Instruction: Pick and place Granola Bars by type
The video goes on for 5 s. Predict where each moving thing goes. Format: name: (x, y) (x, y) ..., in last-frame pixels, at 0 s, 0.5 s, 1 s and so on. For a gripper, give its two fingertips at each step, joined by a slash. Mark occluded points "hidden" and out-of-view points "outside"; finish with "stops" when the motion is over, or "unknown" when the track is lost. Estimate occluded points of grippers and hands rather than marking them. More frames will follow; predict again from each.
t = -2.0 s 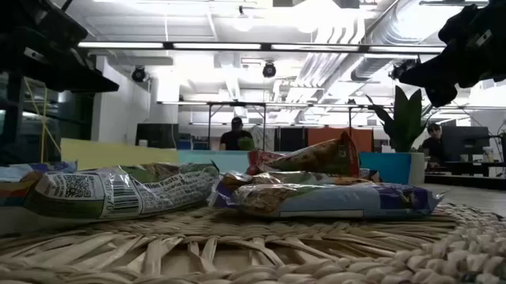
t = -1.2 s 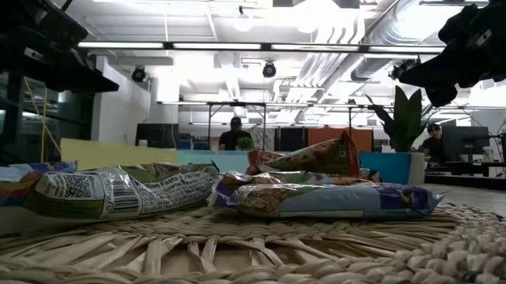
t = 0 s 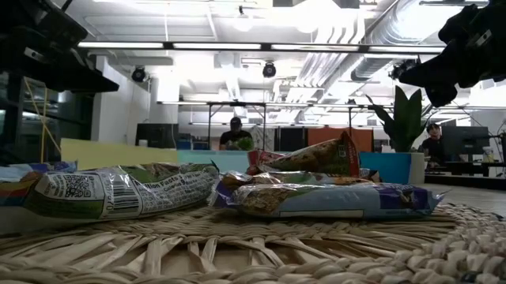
robot's left gripper: (117, 91)/(117, 91) (125, 71)/(125, 71) (131, 61)/(131, 61) (128, 55)/(128, 55) (90, 1)/(90, 1) (84, 6)/(84, 6) (66, 23)/(66, 23) (29, 12)/(29, 12) (3, 48)/(3, 48) outside/(7, 53) outside

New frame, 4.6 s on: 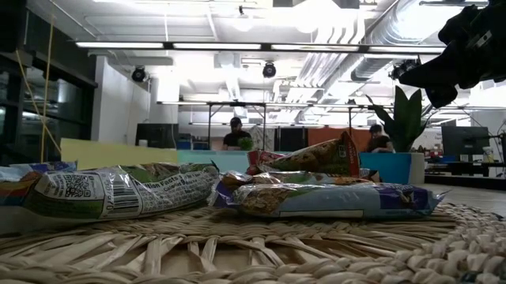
light blue and purple granola bar: (28, 172) (28, 172) (28, 172) (28, 172) (28, 172) (28, 172) (28, 172) (31, 171) (38, 168) (54, 96) hidden
robot's left gripper: outside/(9, 52) outside outside/(25, 149) outside/(13, 173) outside/(9, 170) outside/(16, 170) outside/(15, 187) outside/(4, 196) (14, 191)/(20, 185) (58, 120)/(58, 112) outside

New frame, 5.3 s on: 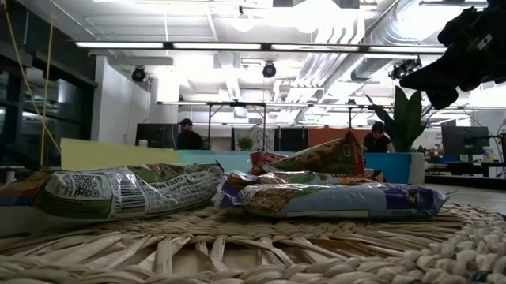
light blue and purple granola bar: hidden hidden hidden hidden hidden hidden (152, 43) (148, 84) hidden hidden hidden
robot's left gripper: outside outside outside outside outside outside (155, 35)/(158, 34) (150, 92)/(154, 92) (148, 120)/(152, 120) (152, 135)/(156, 135) (153, 156)/(157, 156)

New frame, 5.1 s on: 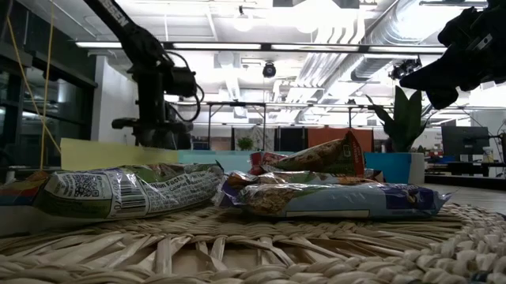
robot's left gripper: (152, 161)/(157, 161) (160, 166)/(170, 166) (168, 152)/(183, 151) (194, 90)/(203, 77) outside outside (173, 28)/outside (167, 72)/(197, 48) (156, 134)/(191, 124) (167, 169)/(205, 164) (160, 186)/(196, 187)

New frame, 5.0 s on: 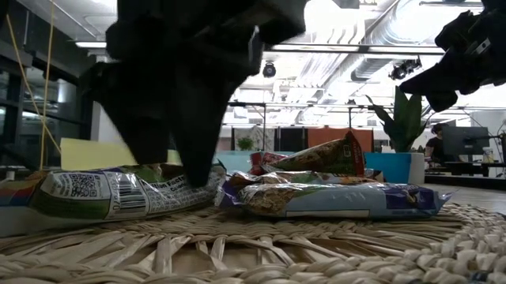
green and white granola bar: (126, 192) (124, 192) (125, 193) (127, 190) (150, 119) (187, 2) hidden hidden hidden hidden hidden
robot's left gripper: (160, 186)/(196, 187) (164, 203)/(202, 205) (165, 209)/(190, 212) (171, 210)/(184, 211) (177, 133)/(188, 130) (219, 7)/outside outside outside outside outside outside

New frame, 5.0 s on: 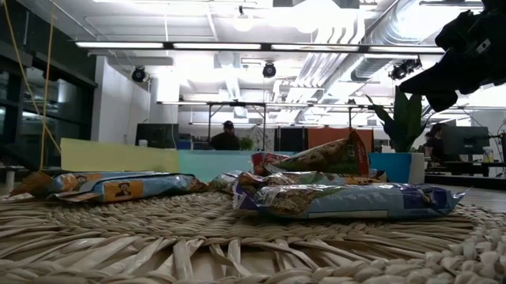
green and white granola bar: hidden hidden hidden (171, 21) (158, 67) (145, 124) hidden hidden hidden hidden hidden
robot's left gripper: outside outside outside outside (161, 75)/(165, 75) (153, 130)/(158, 130) (140, 158)/(144, 159) (137, 169)/(143, 169) (141, 162)/(156, 162) (180, 96)/(189, 85) (208, 22)/outside

